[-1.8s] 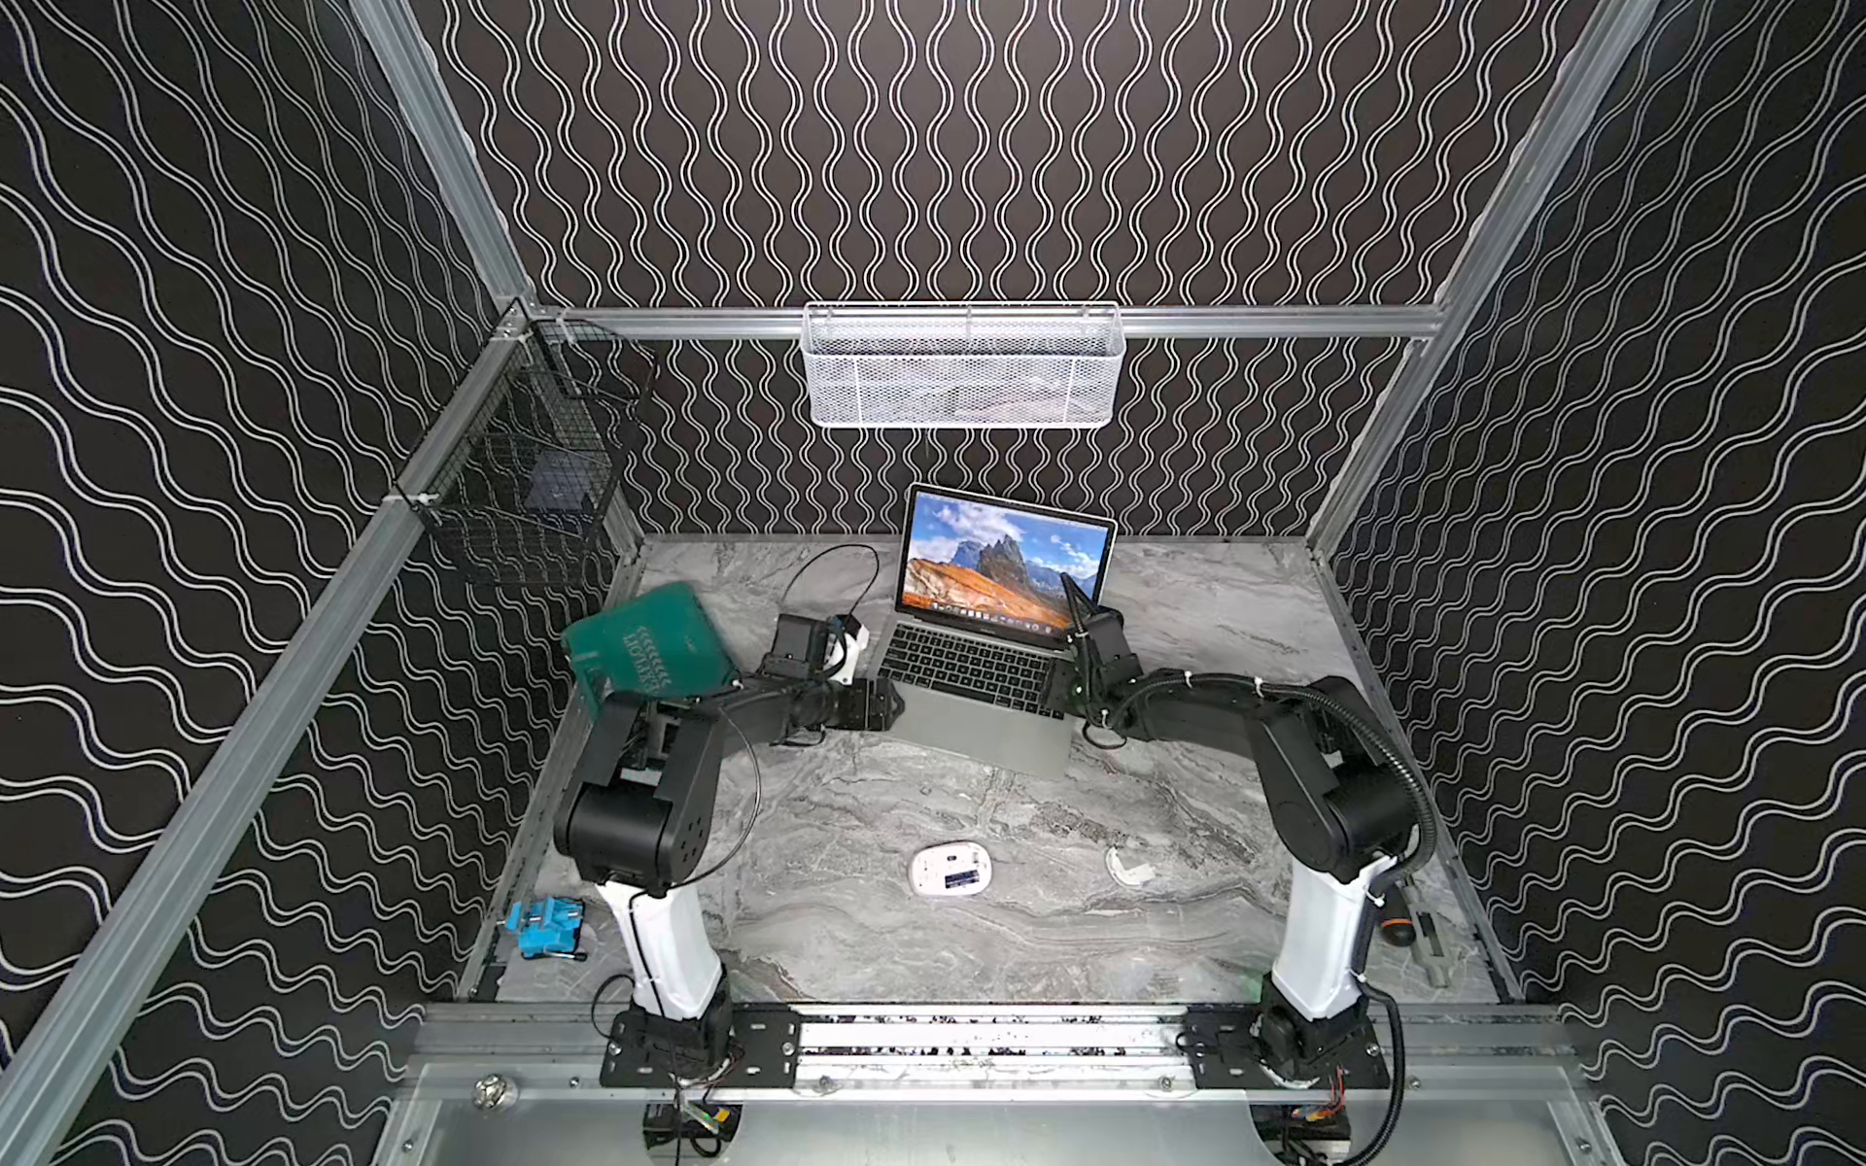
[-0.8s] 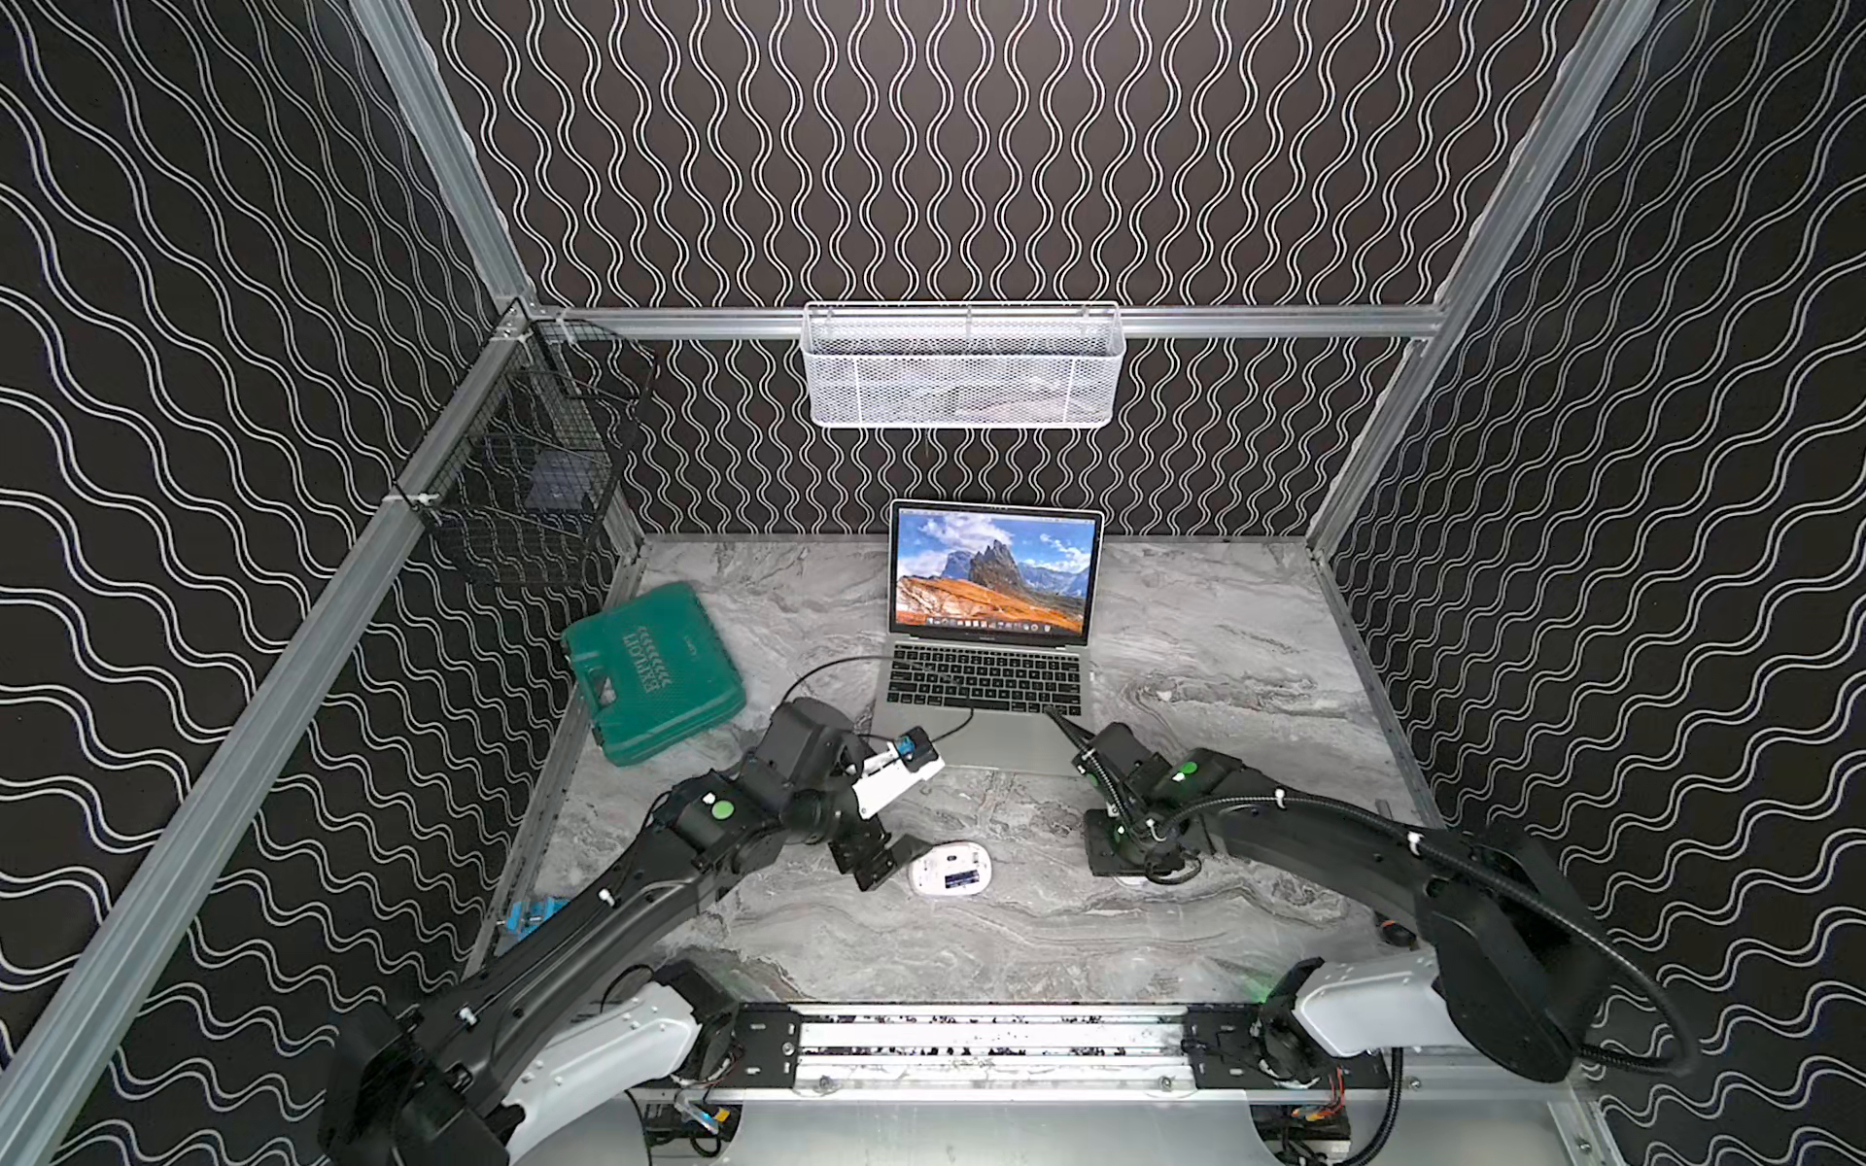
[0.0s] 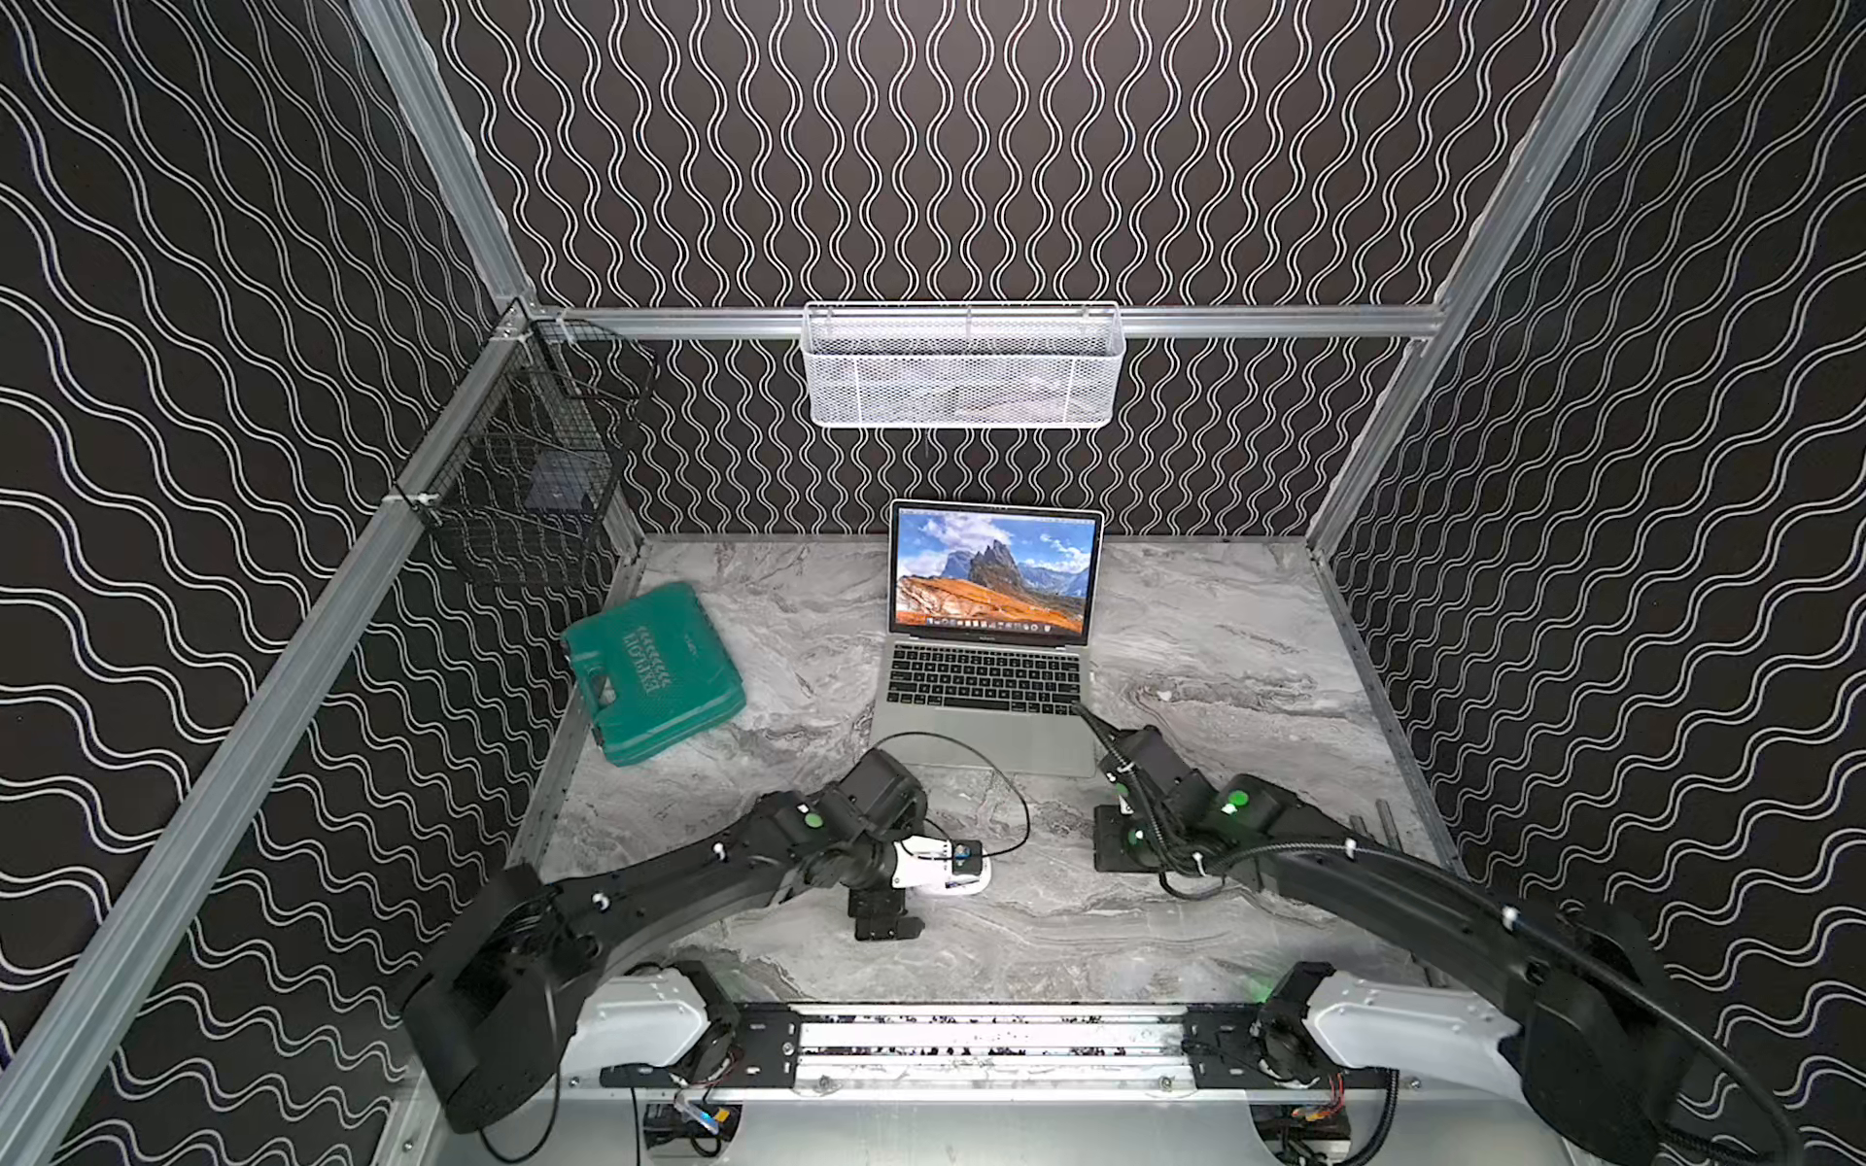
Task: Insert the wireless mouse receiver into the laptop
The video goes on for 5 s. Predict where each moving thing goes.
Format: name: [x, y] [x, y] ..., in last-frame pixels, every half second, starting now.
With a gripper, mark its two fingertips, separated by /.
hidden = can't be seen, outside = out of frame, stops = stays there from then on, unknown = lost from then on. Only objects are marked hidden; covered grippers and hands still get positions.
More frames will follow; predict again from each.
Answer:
white wireless mouse: [951, 869] [955, 876] [980, 874] [1006, 921] [1023, 918] stops
white battery cover: hidden [1099, 860] [1102, 851] [1079, 848] [1061, 889] [1050, 909] [1044, 912] [1047, 898] stops
robot's left gripper: [922, 843]/[921, 927] [937, 849]/[932, 917] [963, 852]/[961, 899] [989, 900]/[994, 948] stops
robot's right gripper: [1102, 843]/[1105, 843] [1088, 843]/[1090, 843] [1101, 836]/[1102, 836] [1086, 834]/[1086, 835] [1069, 879]/[1069, 879] [1053, 890]/[1053, 890] [1053, 897]/[1053, 897] [1051, 876]/[1052, 876] [1051, 887]/[1052, 887] [1053, 885]/[1053, 885] [1054, 871]/[1054, 871]

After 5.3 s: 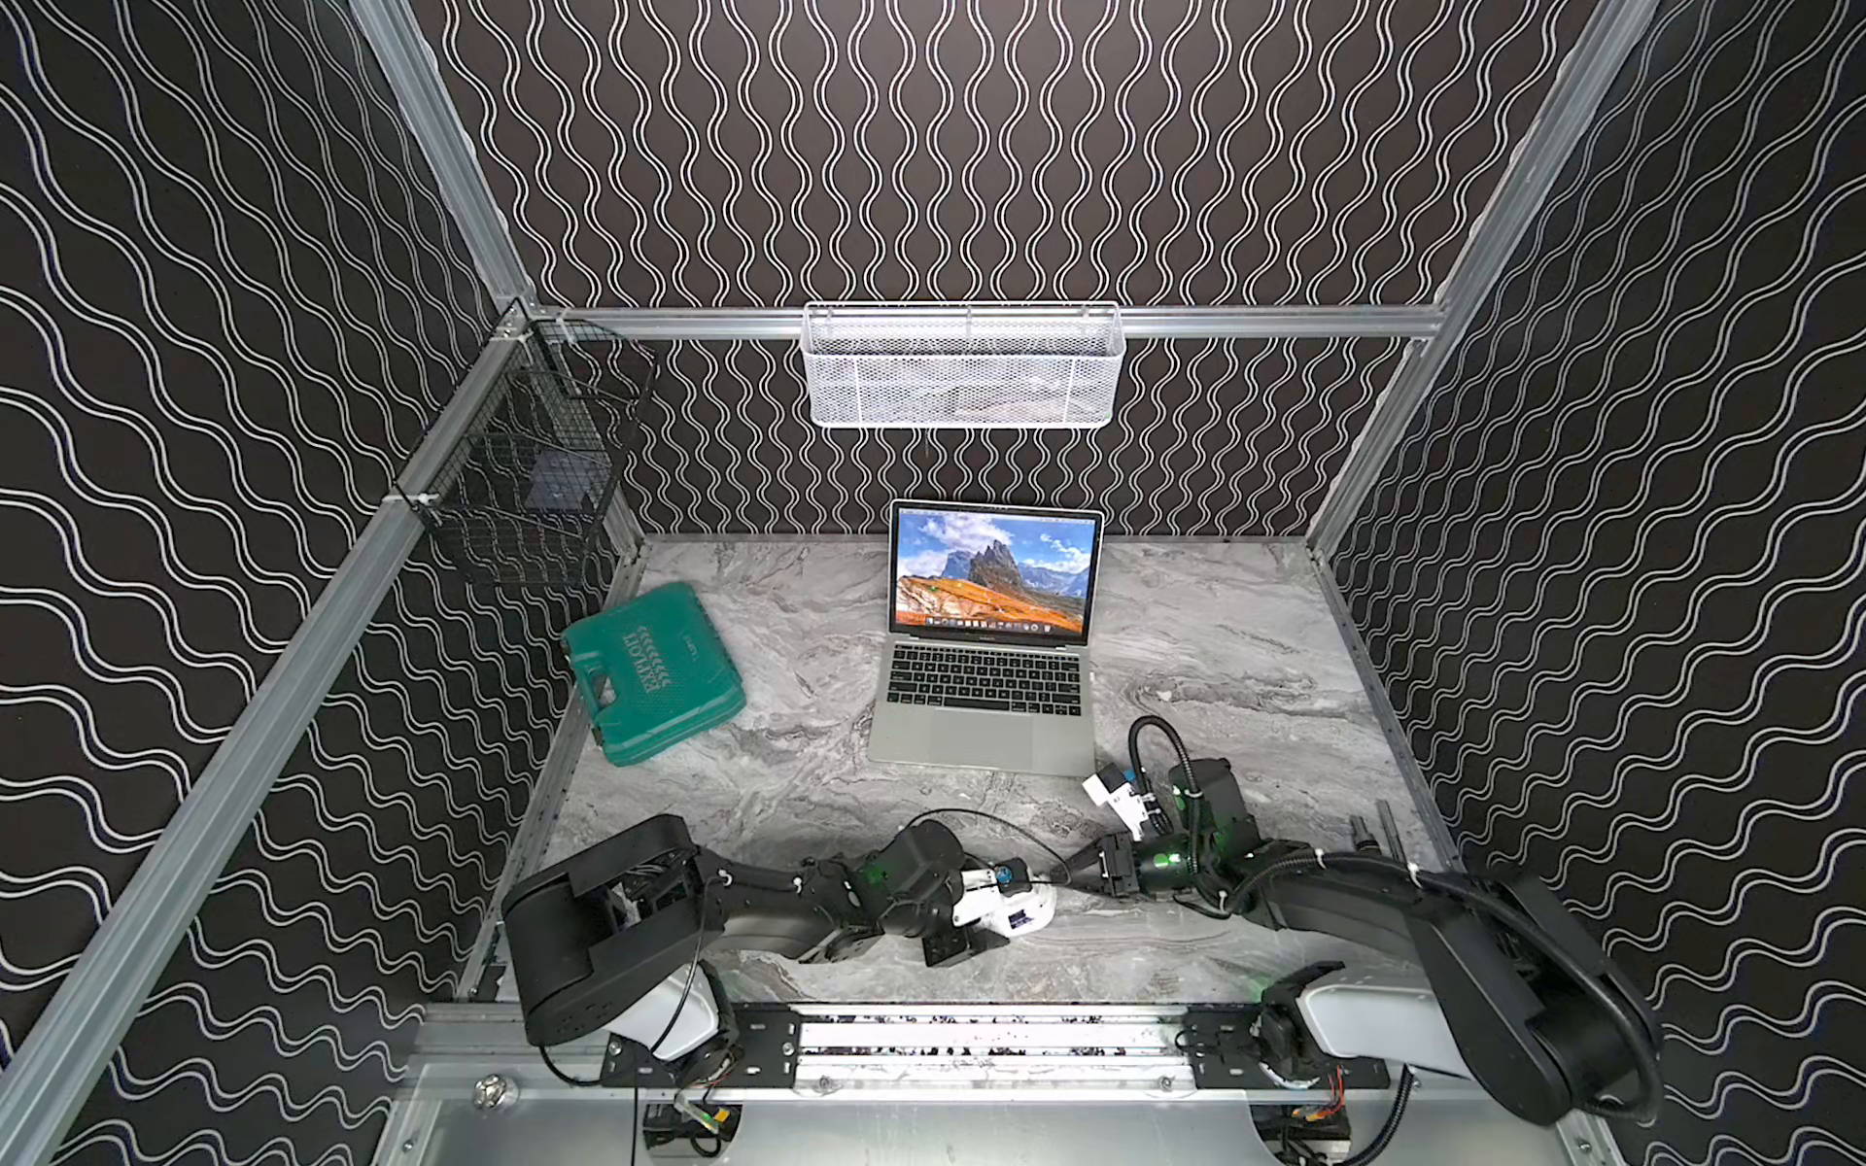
robot's right gripper: [1052, 875]/[1059, 878] [1042, 887]/[1065, 903] [1028, 894]/[1045, 903] [1028, 897]/[1041, 901] [1033, 897]/[1046, 896] [1033, 884]/[1073, 890] [1018, 899]/[1043, 919] [1022, 909]/[1038, 917] [1025, 919]/[1043, 922] [1022, 902]/[1062, 911] [1026, 868]/[1054, 872]

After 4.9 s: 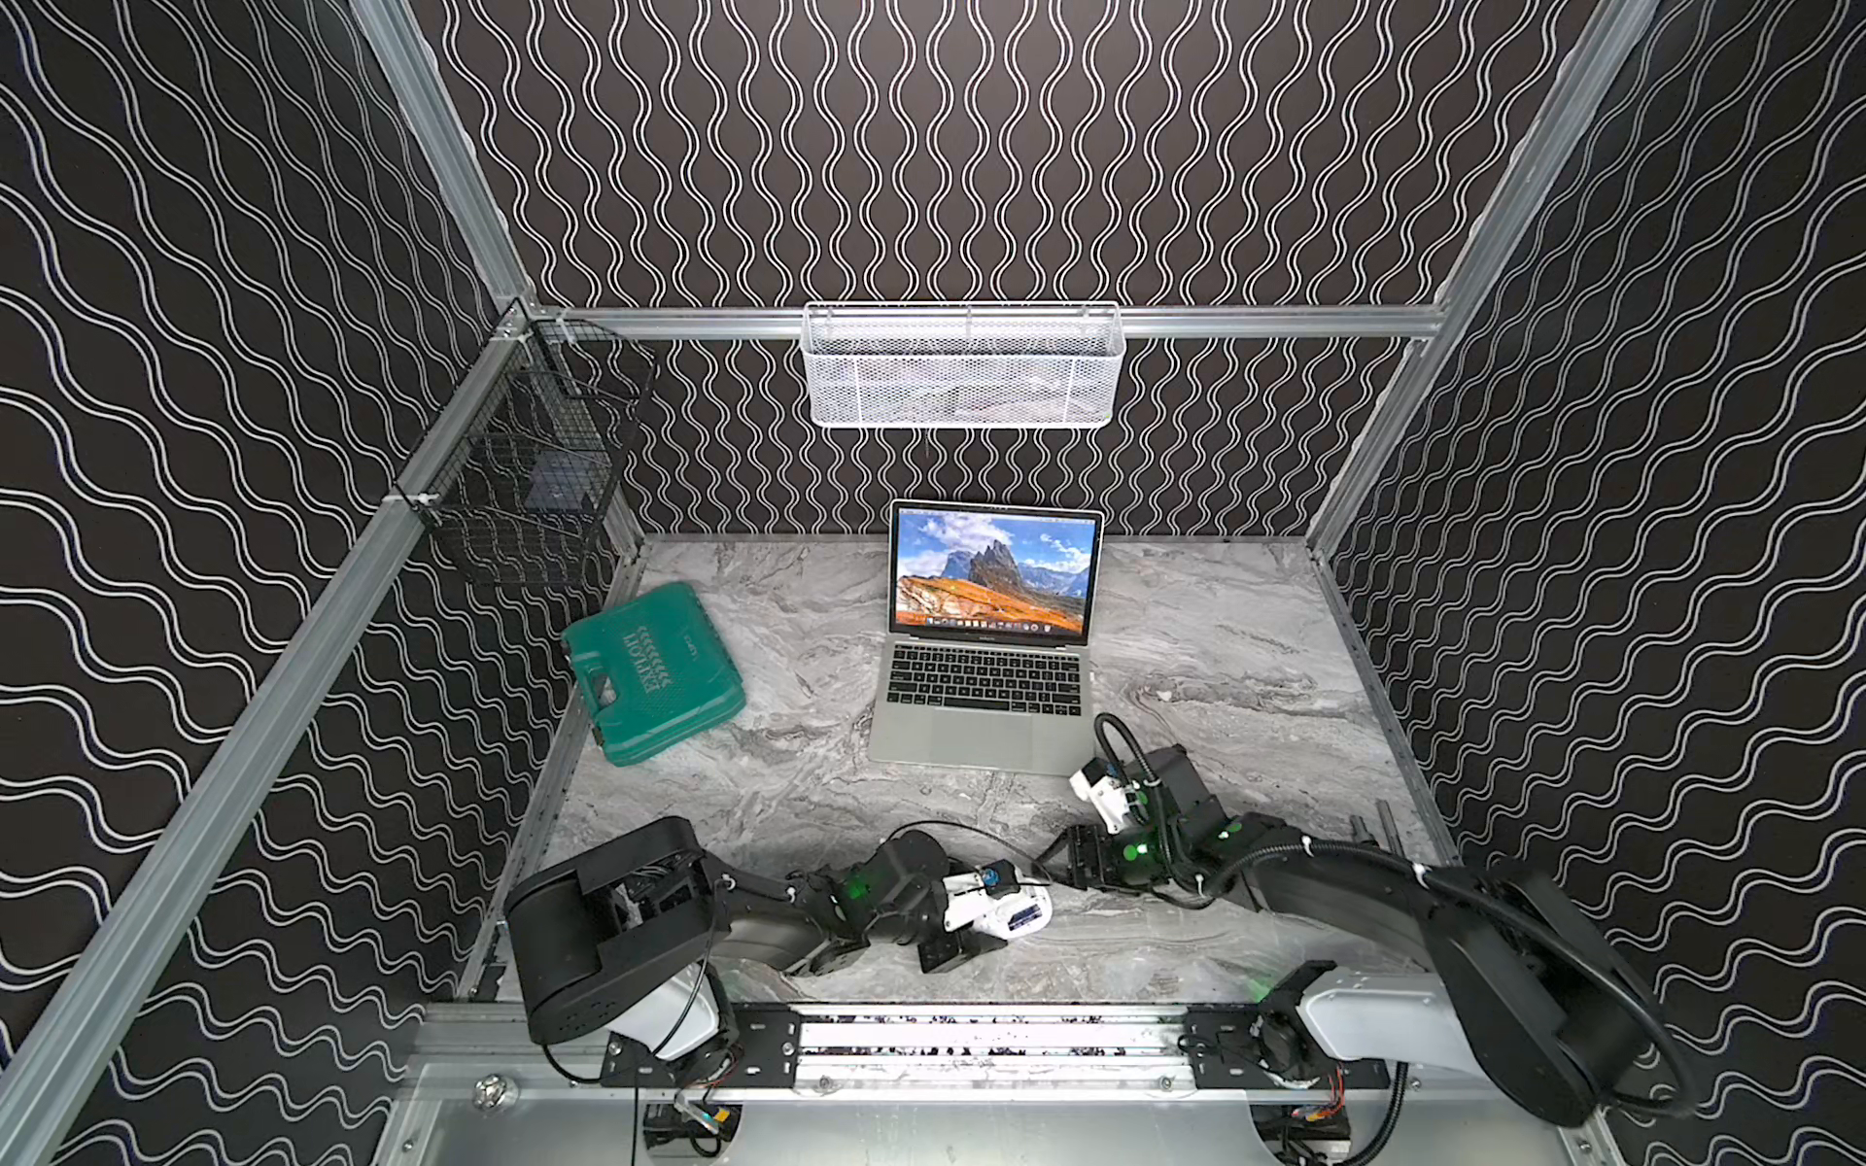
robot's right gripper: [1032, 869]/[1065, 875] [1009, 872]/[1019, 873] [999, 878]/[1003, 880] [1003, 888]/[1004, 889] [1027, 866]/[1028, 867] [1025, 846]/[1026, 848] [1015, 857]/[1016, 858] [1016, 845]/[1020, 852] [1016, 841]/[1040, 845] [1026, 886]/[1045, 889] [1018, 890]/[1030, 891]

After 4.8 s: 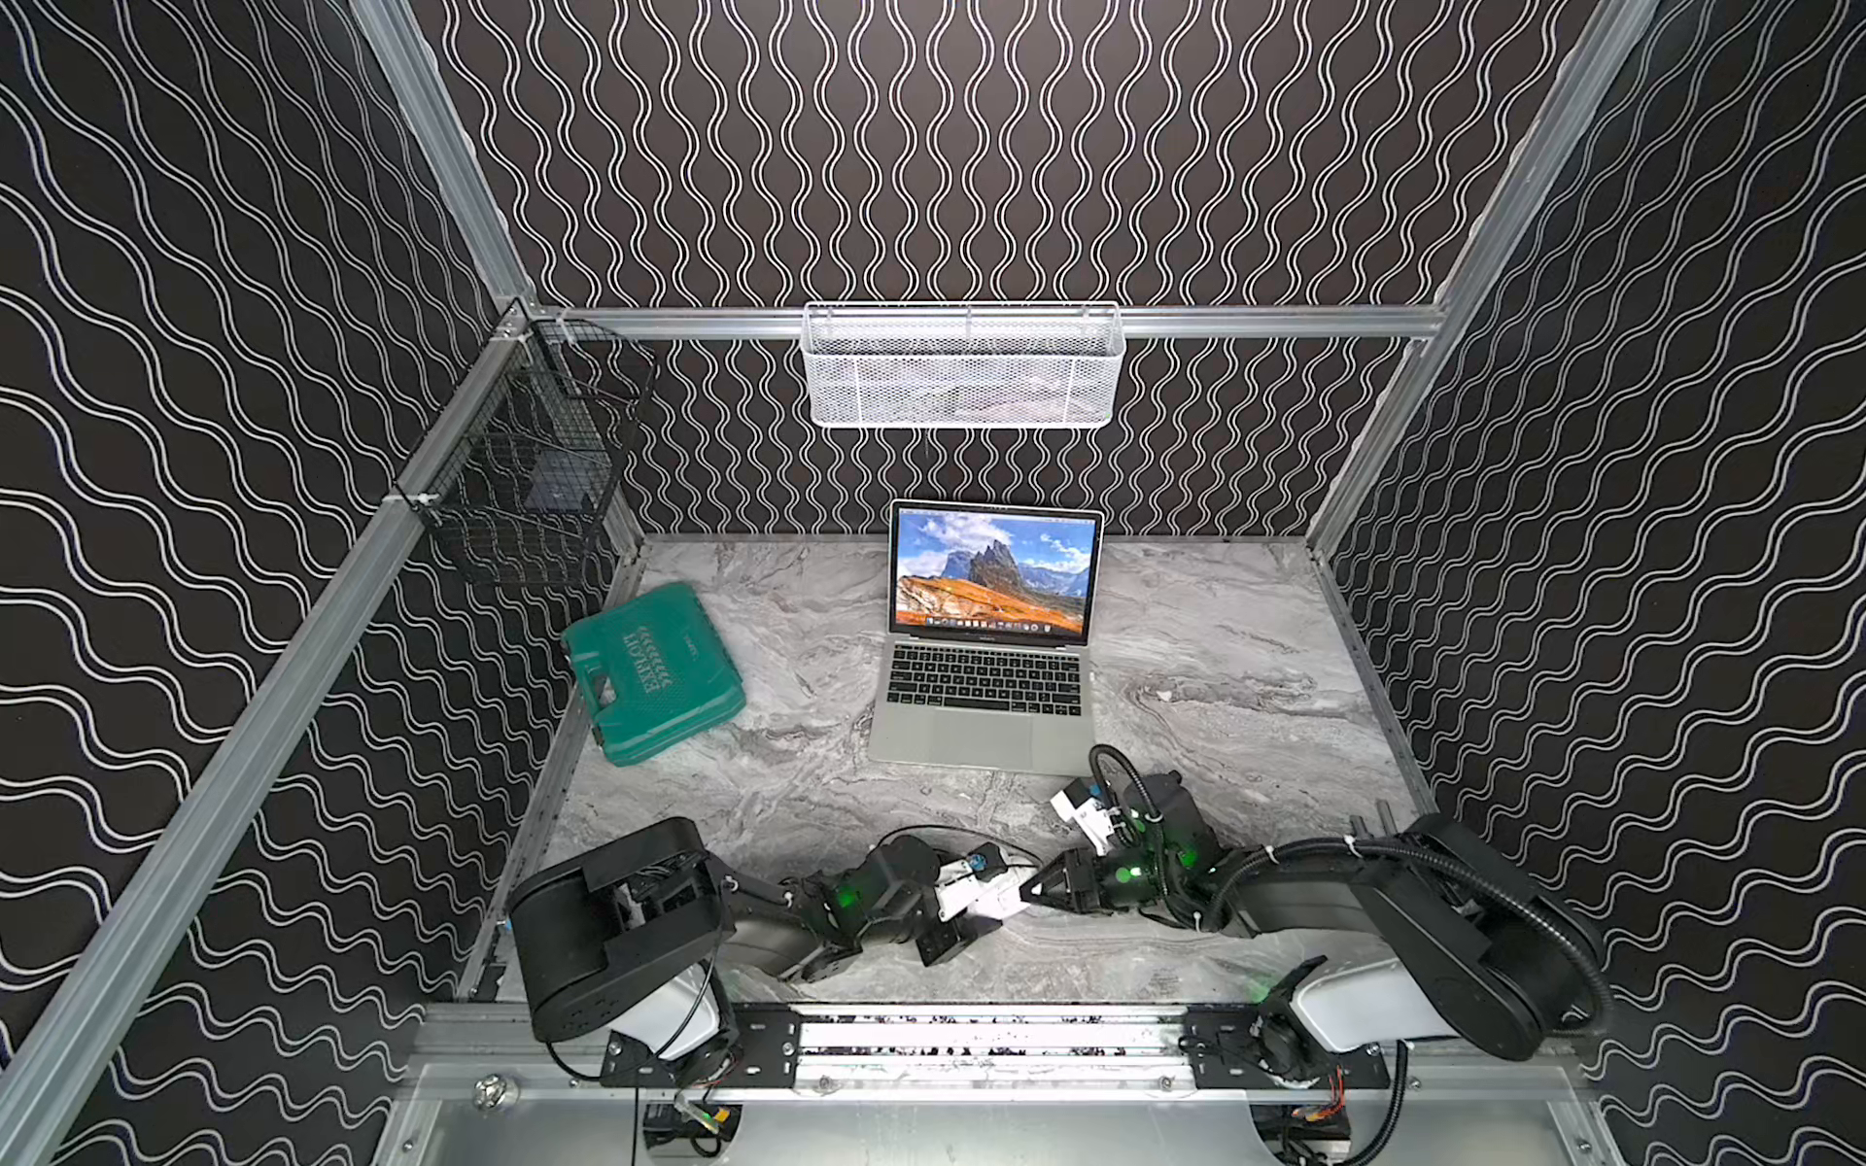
white wireless mouse: [1000, 895] [998, 893] [1003, 892] [1006, 892] [1010, 895] [1013, 898] [1005, 892] [1003, 843] [1023, 762] stops
white battery cover: [1012, 889] [1010, 887] [1013, 888] [1015, 889] [1019, 892] [1022, 895] [1014, 889] [1011, 839] hidden hidden hidden
robot's left gripper: [978, 882]/[996, 924] [977, 881]/[995, 923] [980, 881]/[998, 923] [981, 881]/[998, 923] [988, 889]/[1004, 932] [986, 885]/[1003, 928] [986, 884]/[1003, 926] [985, 831]/[1009, 867] [1021, 772]/[1033, 802] [1025, 775]/[1035, 803] [1034, 784]/[1040, 810]
robot's right gripper: [1021, 893]/[1034, 895] [1019, 888]/[1029, 889] [1011, 870]/[1036, 869] [1026, 860]/[1035, 859] [1018, 863]/[1024, 863] [1021, 852]/[1041, 849] [1036, 885]/[1043, 885] [1025, 838]/[1065, 829] [1047, 771]/[1043, 753] [1050, 764]/[1037, 732] [1036, 766]/[1023, 749]

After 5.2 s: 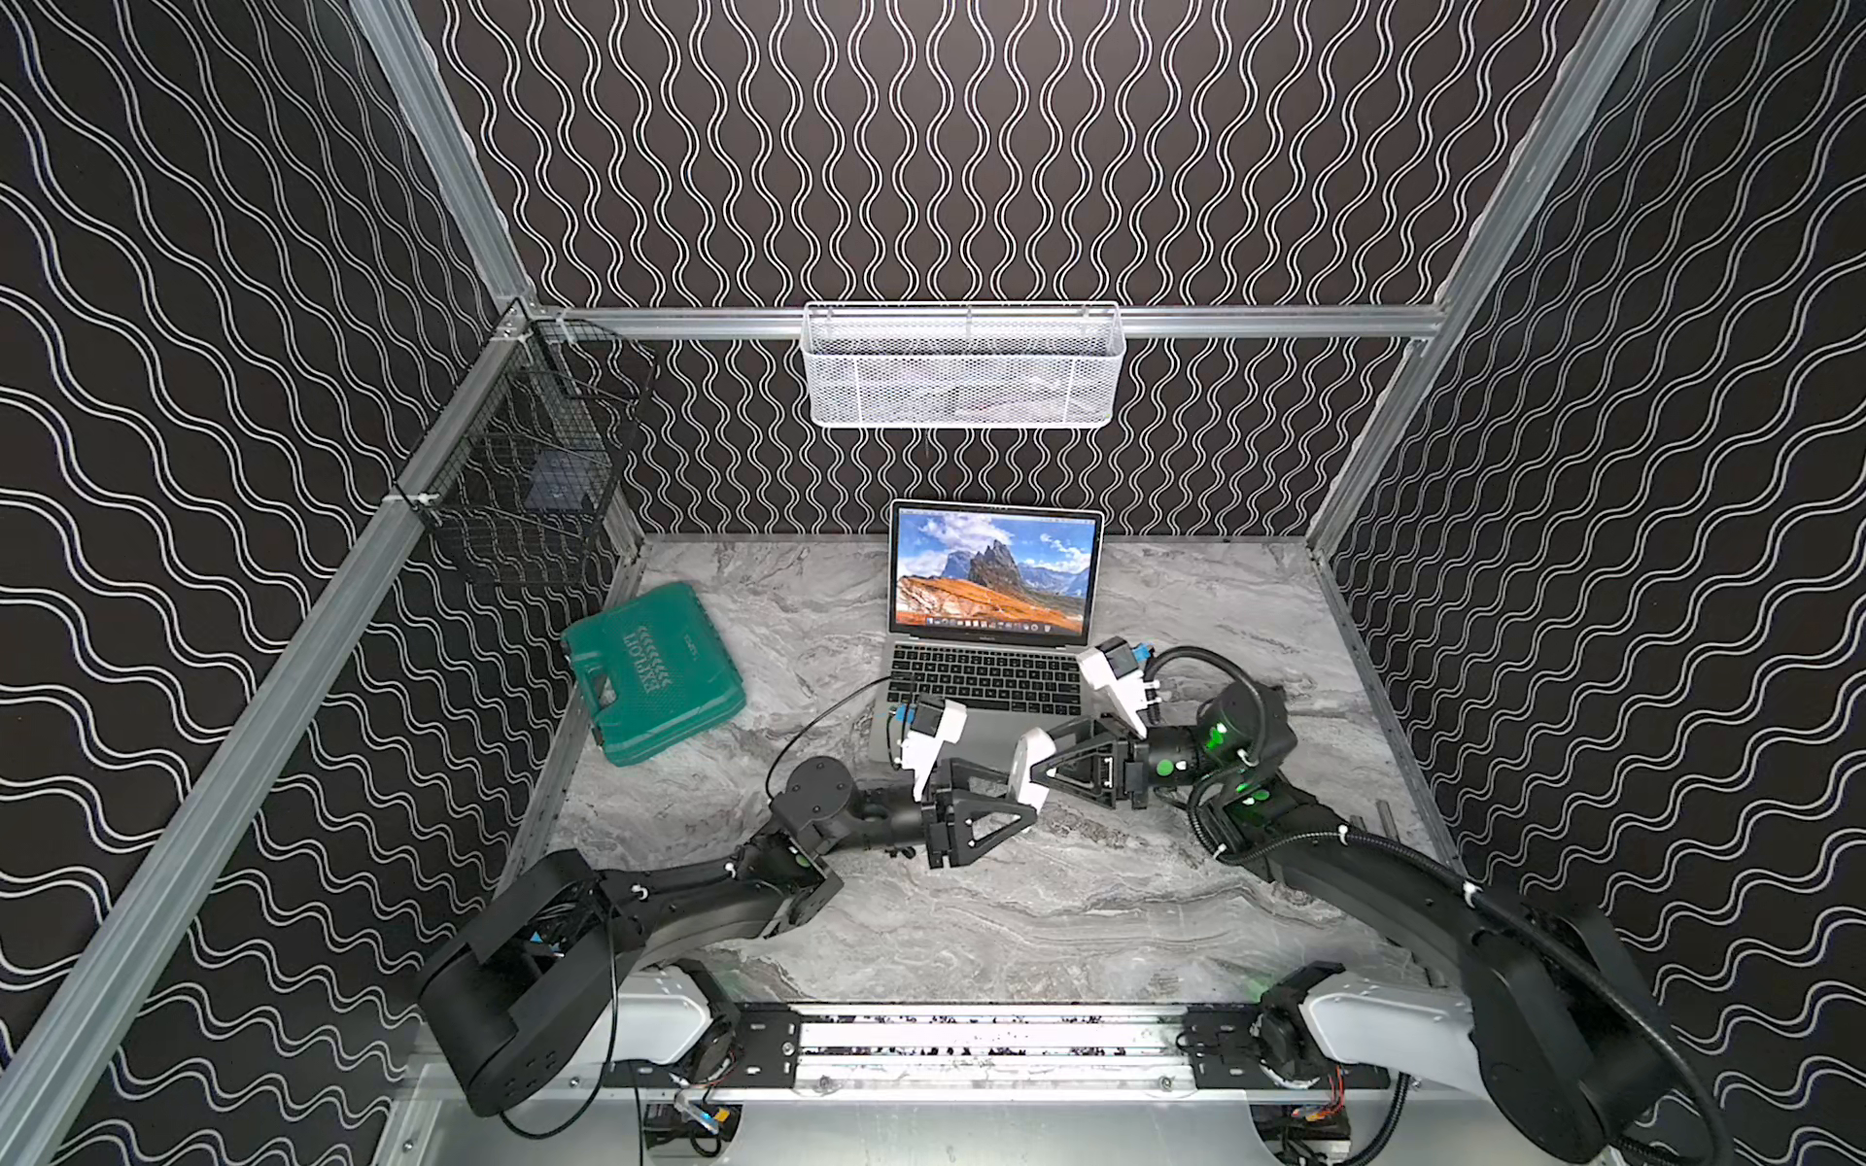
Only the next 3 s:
white wireless mouse: [1032, 770] [1032, 774] [1044, 860] stops
robot's left gripper: [1025, 786]/[1032, 811] [898, 737]/[939, 769] [786, 727]/[859, 741] [715, 724]/[788, 727] [738, 695]/[806, 708] stops
robot's right gripper: [1032, 767]/[1022, 751] [1007, 756]/[1031, 742] [1008, 866]/[1050, 824] [1106, 748]/[1173, 736] [1216, 726]/[1291, 734] [1210, 690]/[1279, 698] [1218, 687]/[1288, 699]

